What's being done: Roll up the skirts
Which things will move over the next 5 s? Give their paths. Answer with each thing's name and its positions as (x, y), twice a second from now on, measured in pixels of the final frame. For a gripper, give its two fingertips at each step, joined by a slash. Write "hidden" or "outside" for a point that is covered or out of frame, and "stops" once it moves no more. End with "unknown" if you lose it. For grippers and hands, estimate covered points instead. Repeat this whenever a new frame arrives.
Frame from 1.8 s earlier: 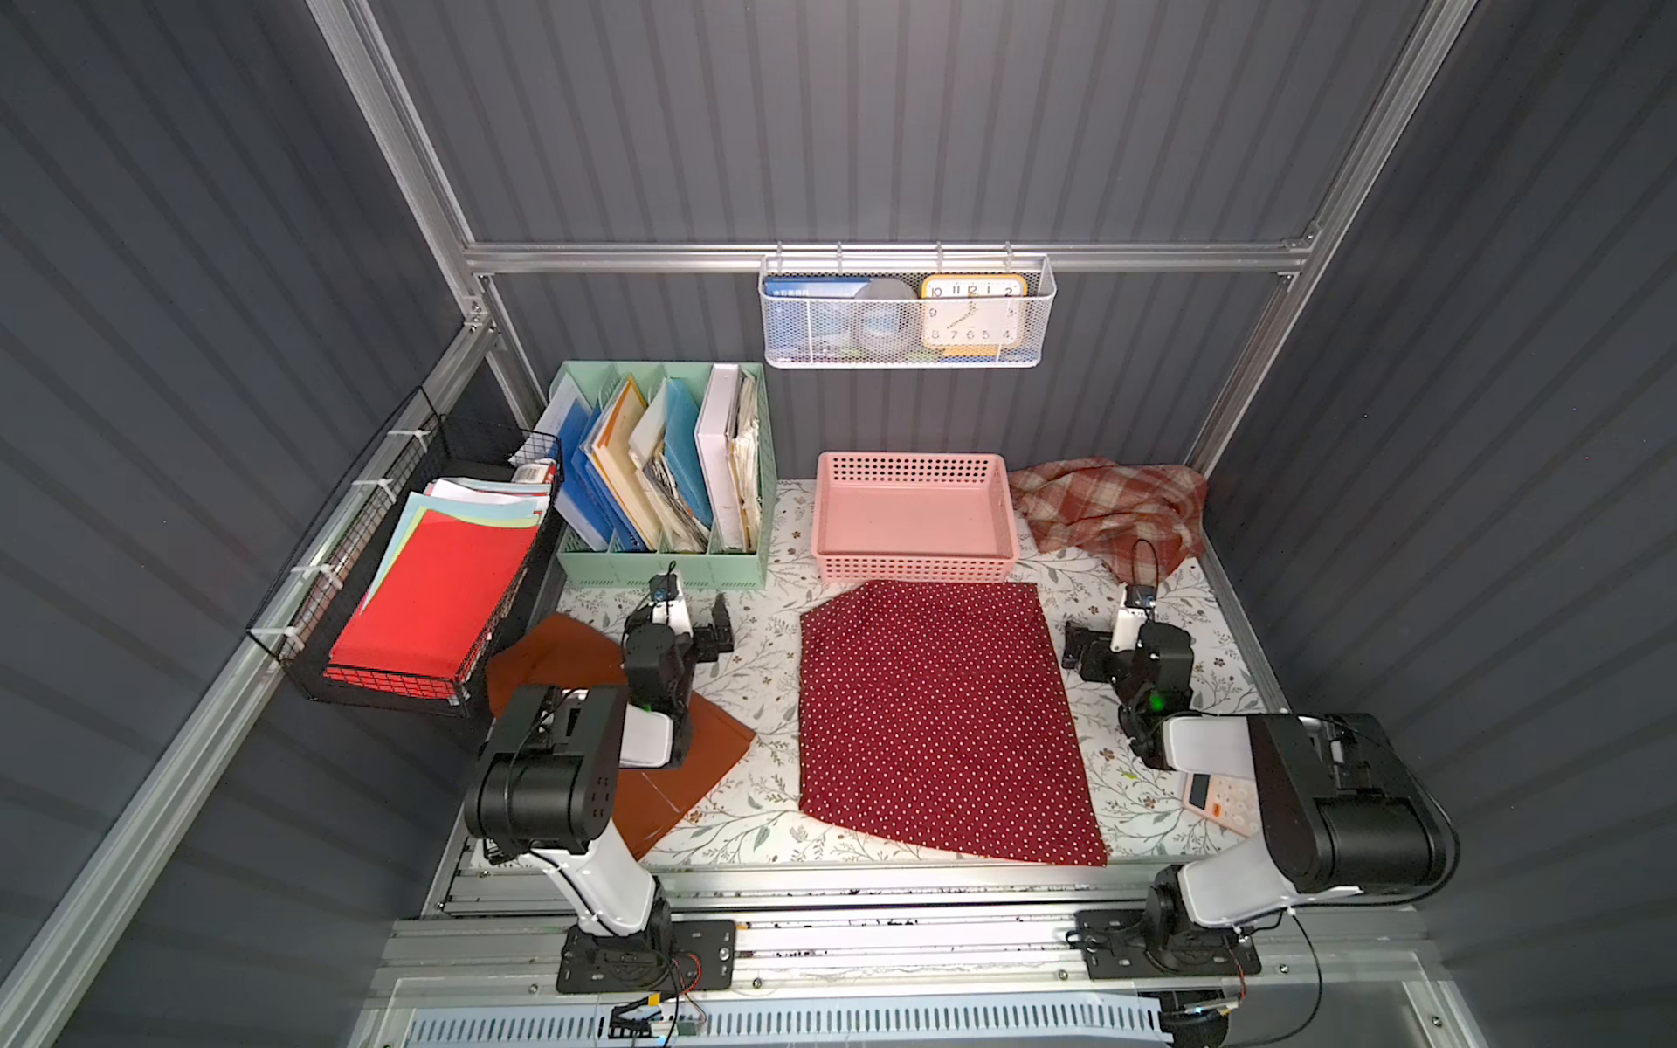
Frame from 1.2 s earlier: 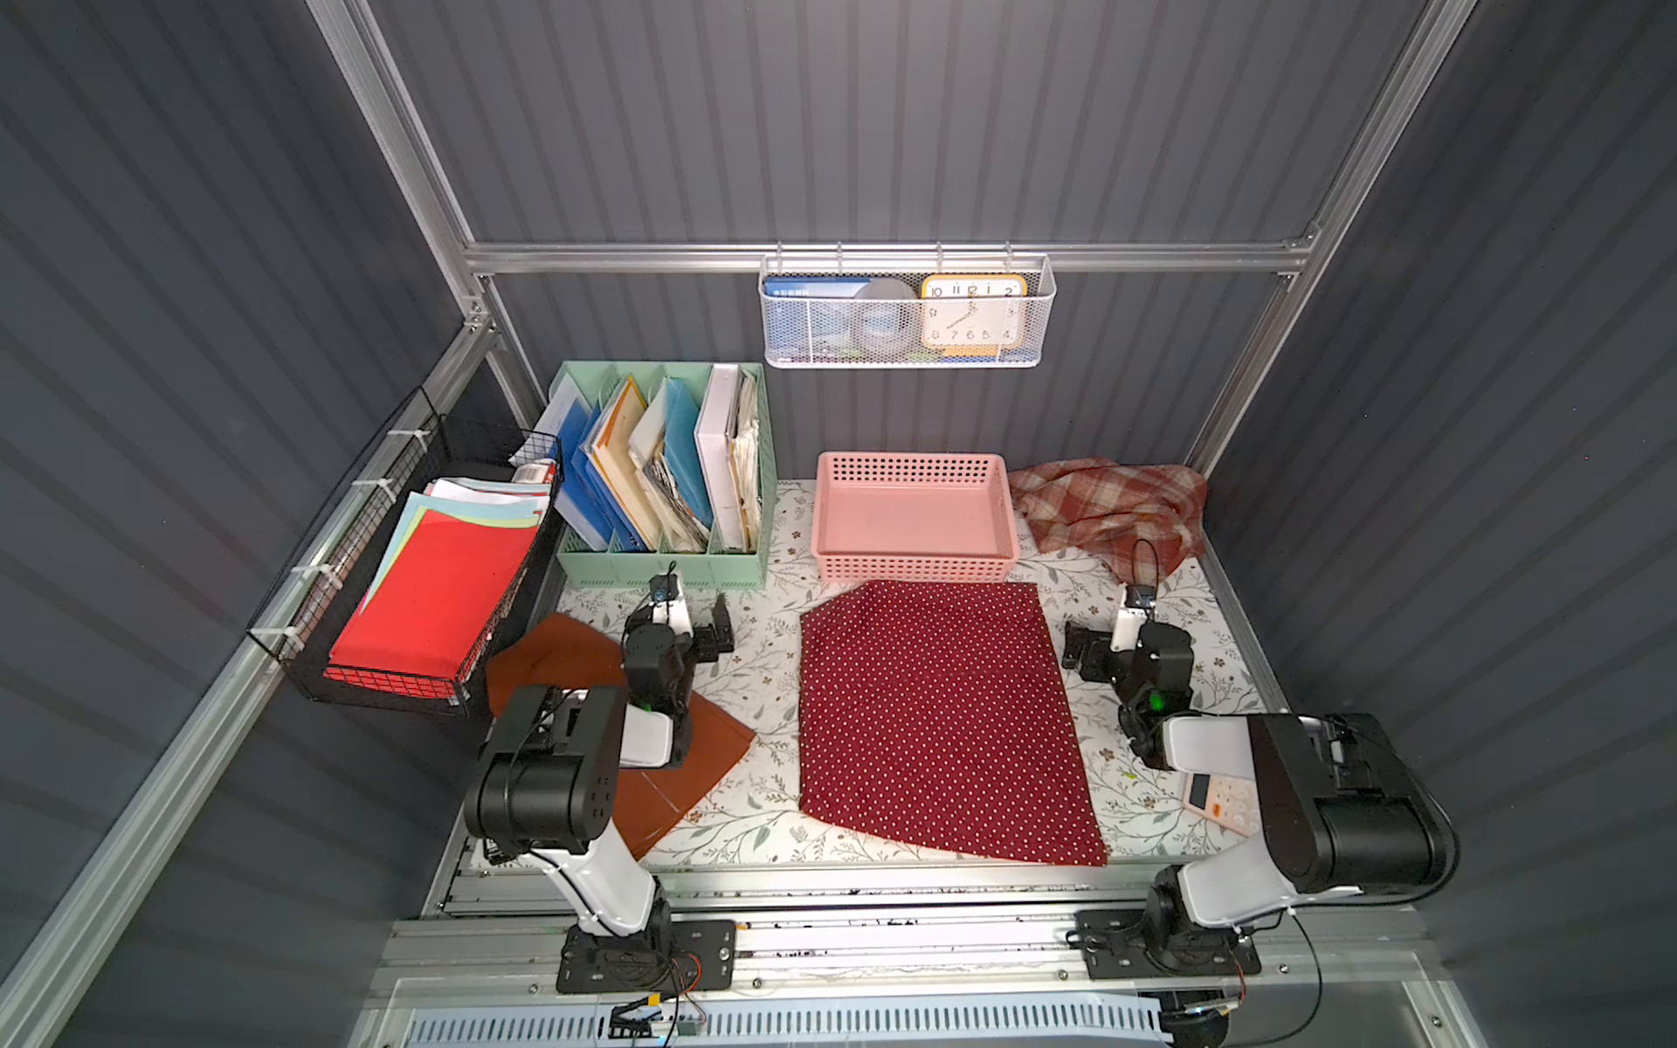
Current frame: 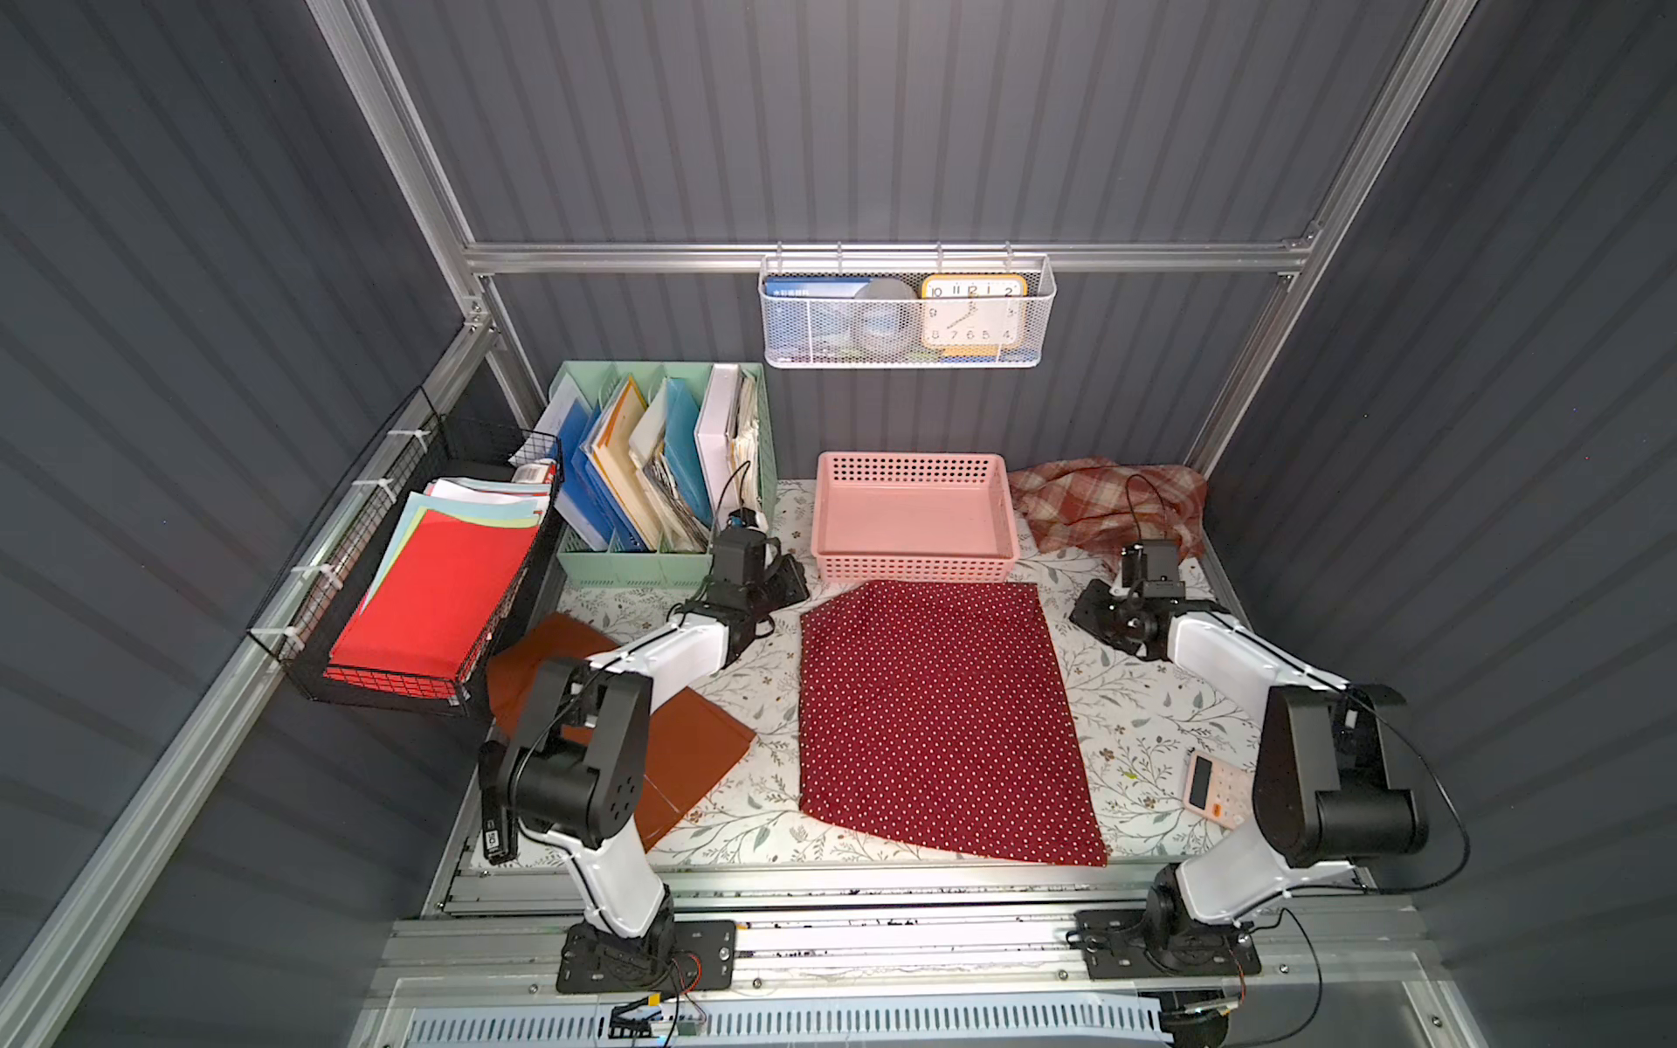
robot's left gripper: (798, 568)/(799, 567) (804, 591)/(813, 587) (801, 600)/(813, 595) (808, 615)/(817, 611) (817, 618)/(817, 618) stops
robot's right gripper: (1079, 612)/(1083, 614) (1039, 596)/(1045, 600) (1026, 603)/(1035, 608) (1023, 604)/(1031, 609) (1017, 612)/(1027, 616) (1024, 606)/(1037, 611) (1022, 624)/(1037, 630) (1018, 631)/(1024, 633) (1020, 627)/(1037, 632) (1021, 610)/(1035, 615) (1026, 607)/(1026, 607)

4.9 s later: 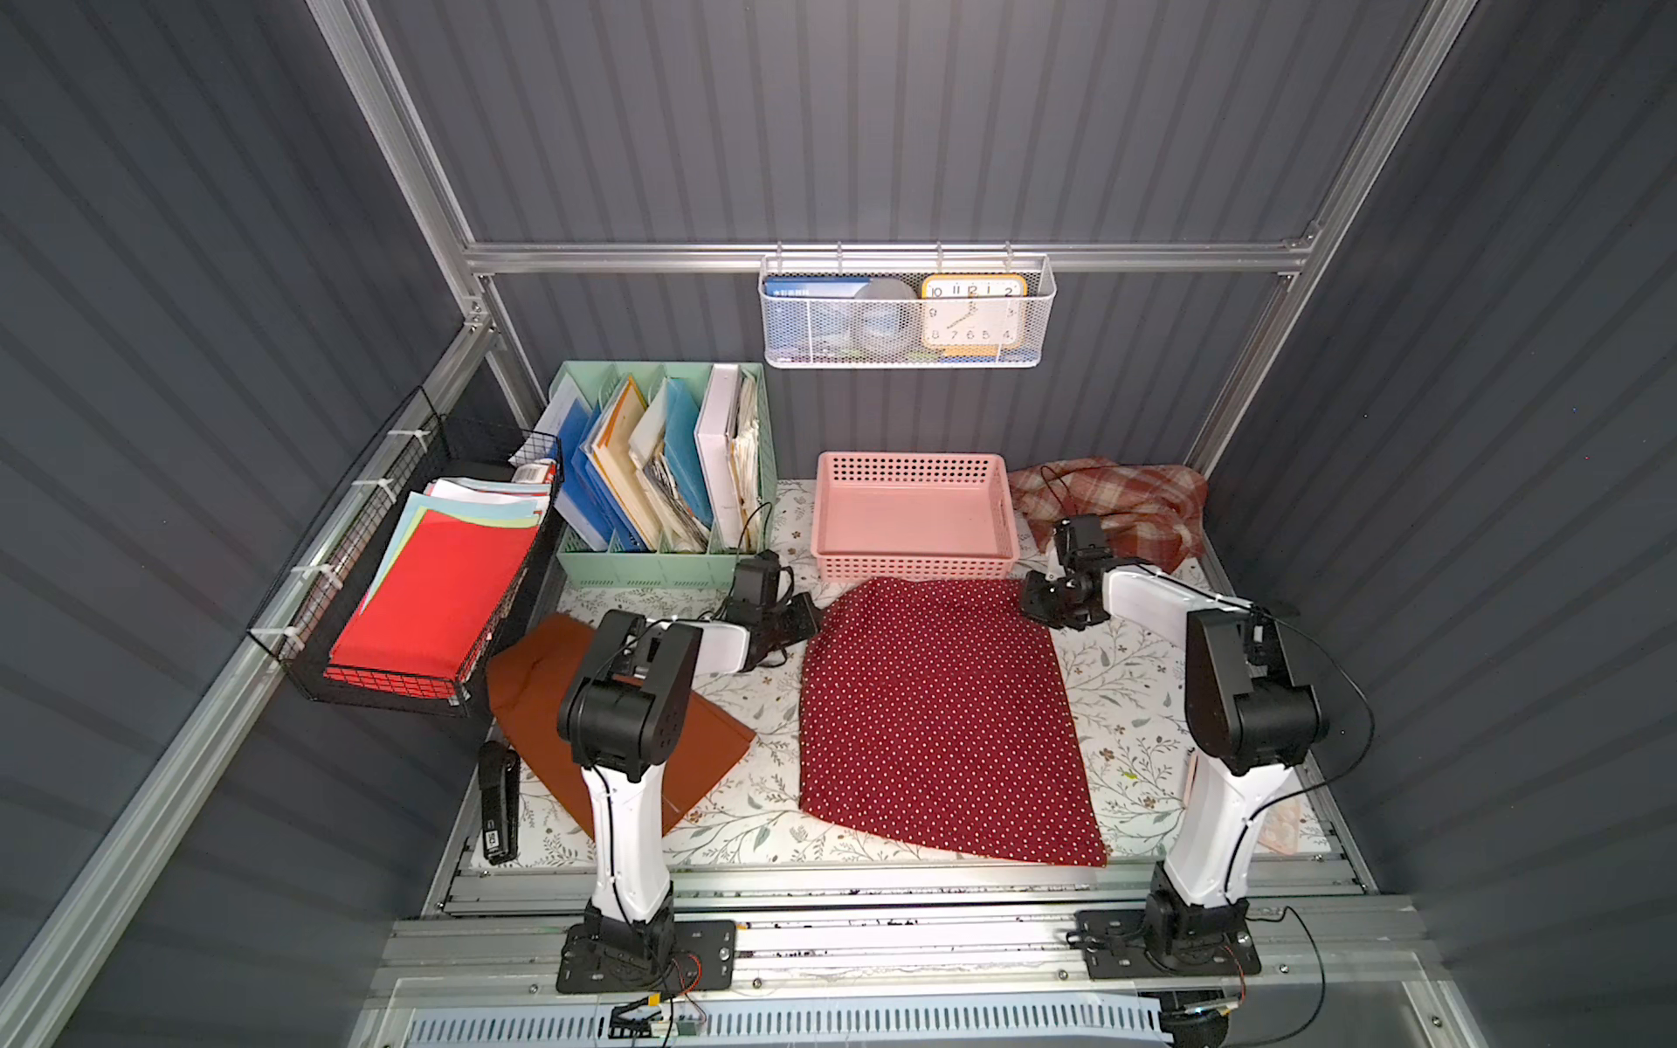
red polka-dot skirt: (941, 723) (942, 720) (943, 719) (944, 732) (948, 750) (954, 765) stops
robot's left gripper: (822, 615)/(822, 615) (821, 613)/(821, 613) (813, 593)/(813, 593) (805, 600)/(805, 600) (834, 674)/(834, 674) (808, 735)/(808, 735) (803, 766)/(816, 763) (800, 738)/(825, 729) (819, 672)/(835, 668) (820, 693)/(820, 693) (823, 685)/(823, 685)
robot's right gripper: (1024, 608)/(1029, 610) (1034, 595)/(1035, 595) (1043, 598)/(1044, 598) (1061, 616)/(1062, 616) (1094, 701)/(1094, 702) (1122, 786)/(1122, 786) (1113, 821)/(1121, 828) (1092, 809)/(1109, 822) (1080, 735)/(1090, 739) (1081, 711)/(1101, 720) (1062, 694)/(1069, 697)

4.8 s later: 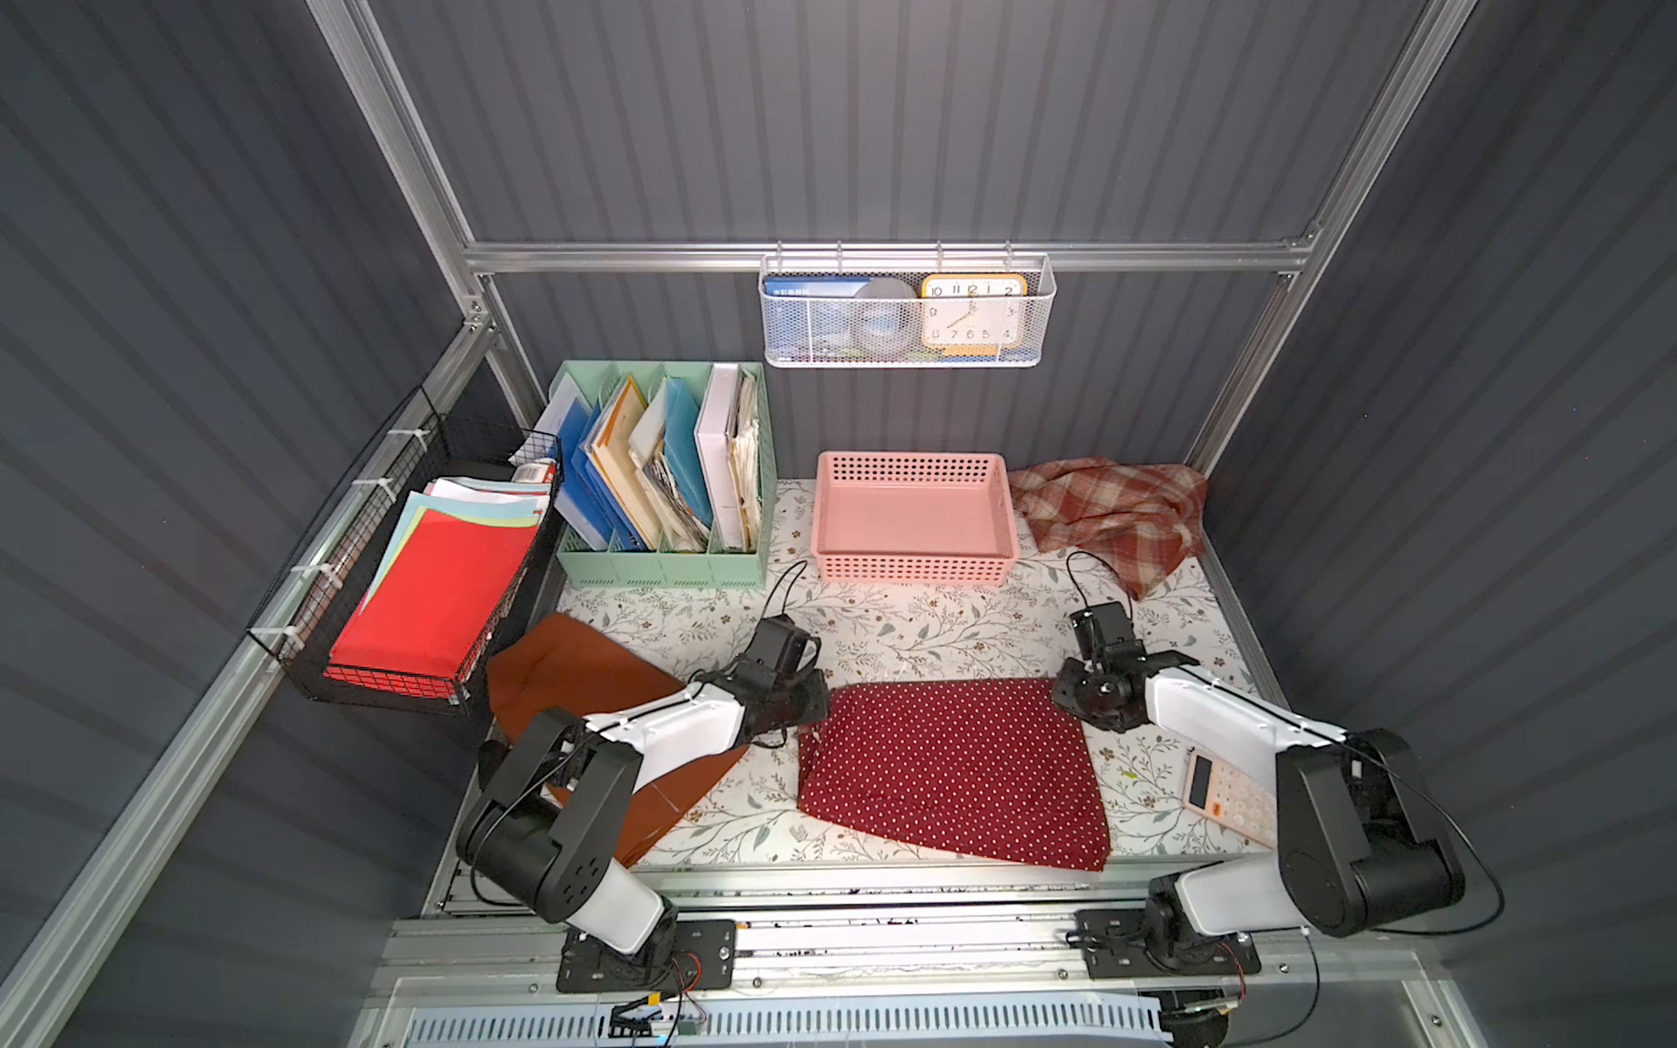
red polka-dot skirt: (954, 765) (955, 763) (957, 748) (960, 724) stops
robot's left gripper: (822, 697)/(822, 697) (817, 680)/(817, 680) (807, 666)/(807, 666) (805, 661)/(805, 661) (805, 717)/(821, 713) (840, 769)/(858, 764) (851, 773)/(851, 773) (835, 790)/(835, 790) (815, 798)/(840, 789) (859, 703)/(859, 703) (820, 746)/(820, 746)
robot's right gripper: (1064, 696)/(1083, 704) (1062, 698)/(1063, 699) (1045, 659)/(1046, 659) (1016, 611)/(1041, 618) (1080, 710)/(1115, 723) (1084, 727)/(1113, 738) (1088, 740)/(1089, 740) (1106, 737)/(1107, 737) (1105, 764)/(1121, 772) (1096, 742)/(1097, 742) (1060, 738)/(1060, 738)

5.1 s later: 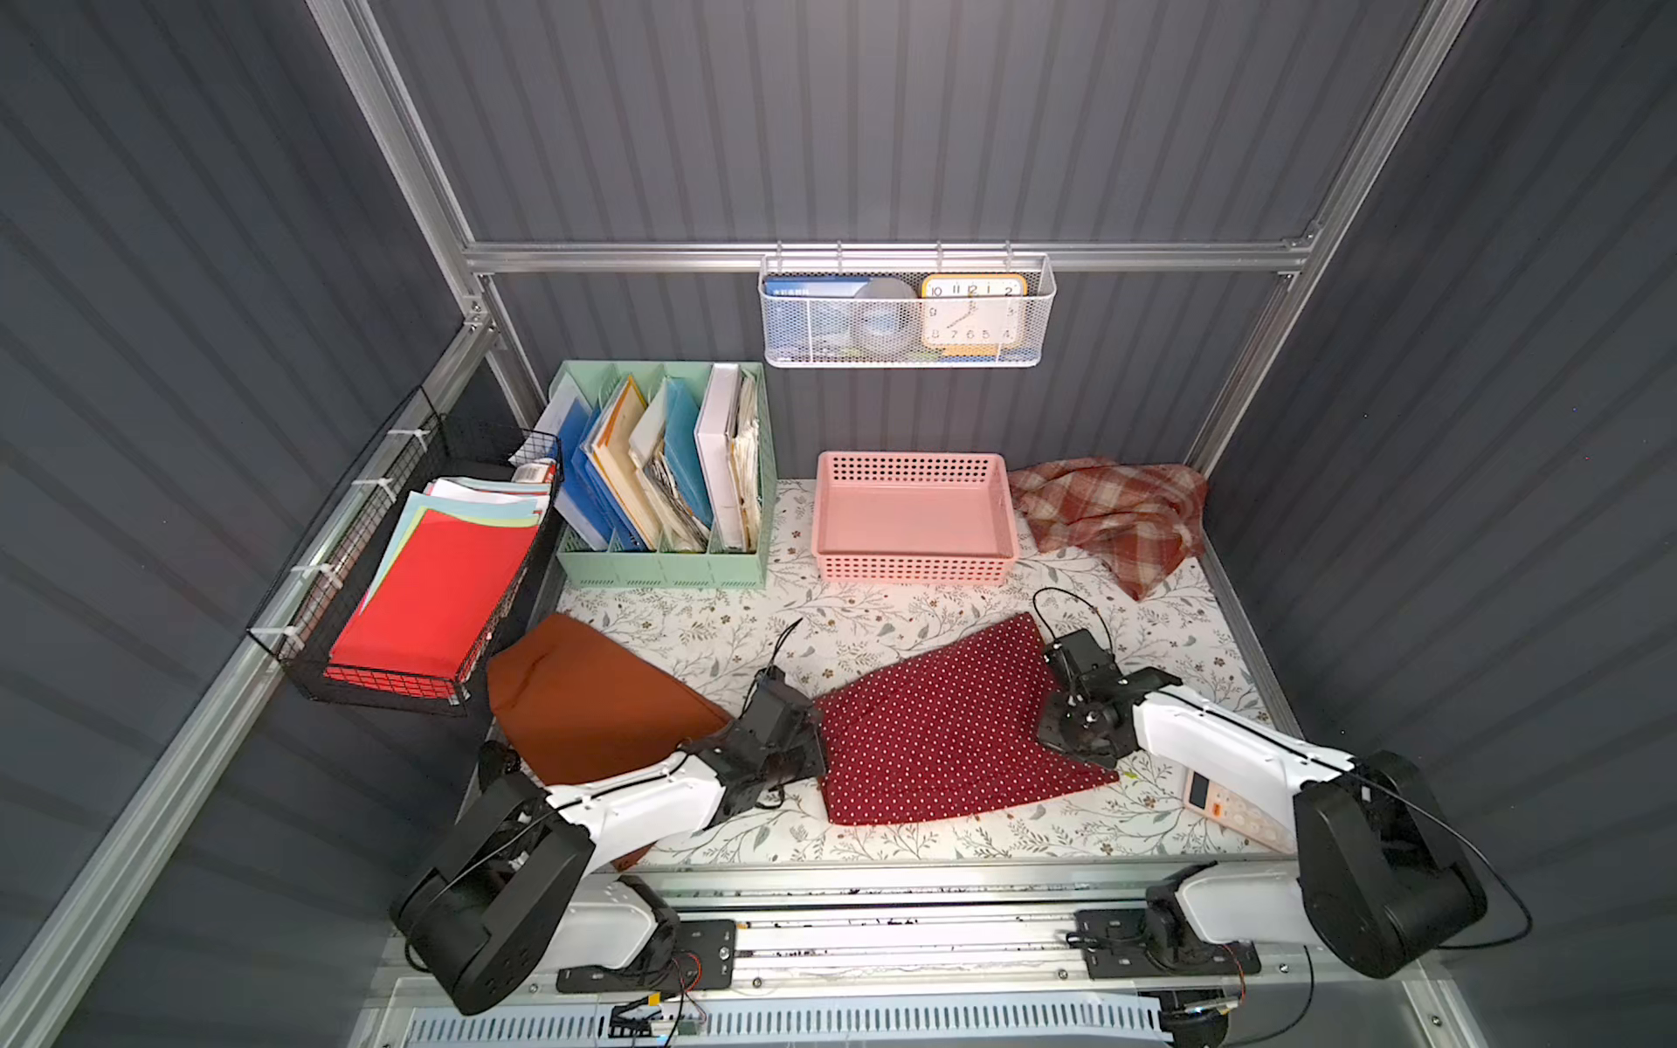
red polka-dot skirt: (959, 731) (956, 734) (955, 733) (952, 727) (942, 707) (938, 697) (938, 697) (946, 712) (955, 731) stops
robot's left gripper: (820, 745)/(820, 745) (812, 745)/(812, 745) (854, 657)/(854, 657) (863, 674)/(863, 674) (857, 669)/(857, 669) (809, 687)/(826, 682) (791, 716)/(820, 709) (829, 738)/(829, 738) (853, 790)/(870, 789) (808, 779)/(843, 769) (831, 796)/(865, 785)
robot's right gripper: (1061, 740)/(1061, 741) (1075, 746)/(1076, 746) (1077, 747)/(1078, 748) (1074, 750)/(1075, 750) (1055, 695)/(1056, 696) (1068, 679)/(1068, 680) (1081, 684)/(1082, 685) (1087, 701)/(1088, 701) (1057, 691)/(1058, 691) (1032, 671)/(1032, 671) (1051, 679)/(1061, 683)

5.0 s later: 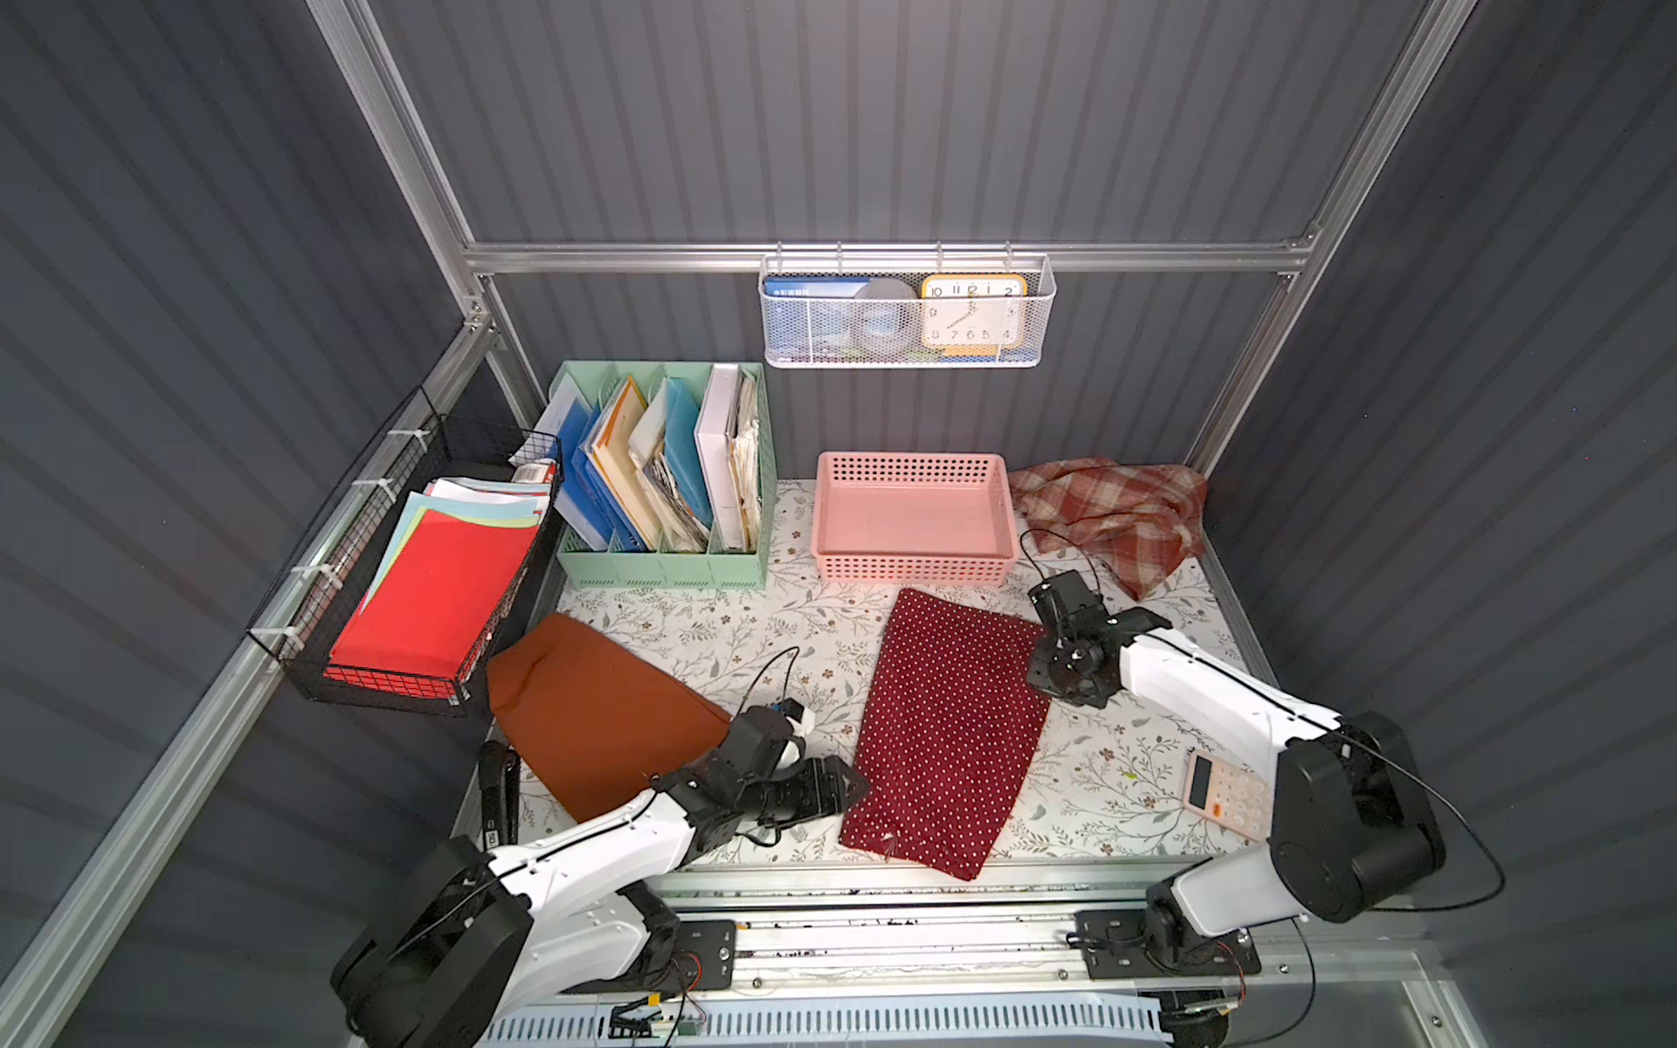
robot's left gripper: (832, 797)/(866, 787) (869, 818)/(879, 816) (898, 787)/(898, 787) (887, 778)/(887, 778) (887, 778)/(887, 778) (886, 776)/(886, 776) (878, 774)/(878, 774) (873, 781)/(873, 781) (857, 770)/(859, 768) (816, 746)/(828, 732) (811, 741)/(824, 728)
robot's right gripper: (1048, 681)/(1058, 685) (1047, 699)/(1057, 702) (975, 764)/(1013, 754) (931, 859)/(974, 804) (898, 876)/(933, 806) (895, 852)/(929, 789) (909, 824)/(939, 775) (916, 794)/(941, 763) (924, 792)/(928, 787) (914, 821)/(916, 815) (909, 804)/(912, 799)

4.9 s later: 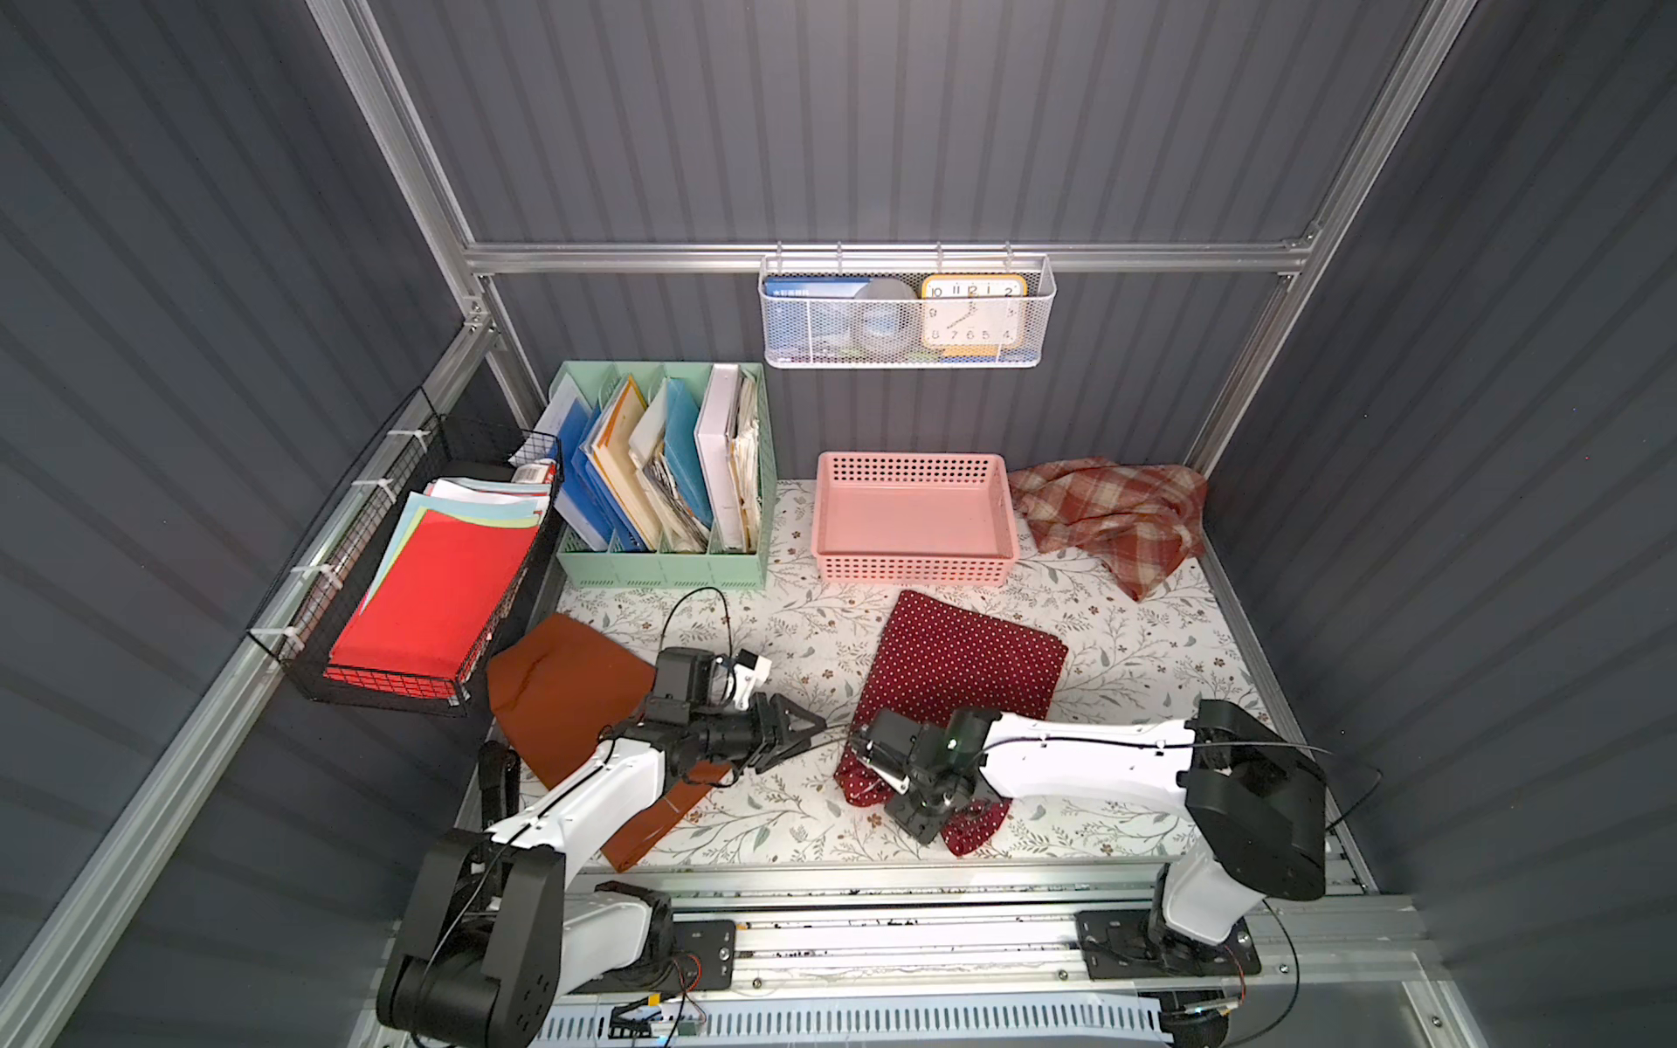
robot's left gripper: (811, 740)/(823, 727) (813, 741)/(825, 728) (807, 745)/(820, 733) (831, 771)/(853, 757) (843, 757)/(877, 742) (854, 740)/(890, 725) (865, 723)/(883, 715) (871, 727)/(871, 727) (872, 731)/(872, 731) (889, 737)/(889, 737) (894, 743)/(894, 743)
robot's right gripper: (912, 810)/(915, 805) (912, 782)/(924, 770) (916, 767)/(937, 746) (926, 753)/(946, 734) (921, 755)/(941, 737) (919, 755)/(940, 738) (920, 754)/(941, 737) (938, 752)/(964, 735) (962, 771)/(987, 761) (946, 772)/(984, 745) (922, 869)/(946, 813)

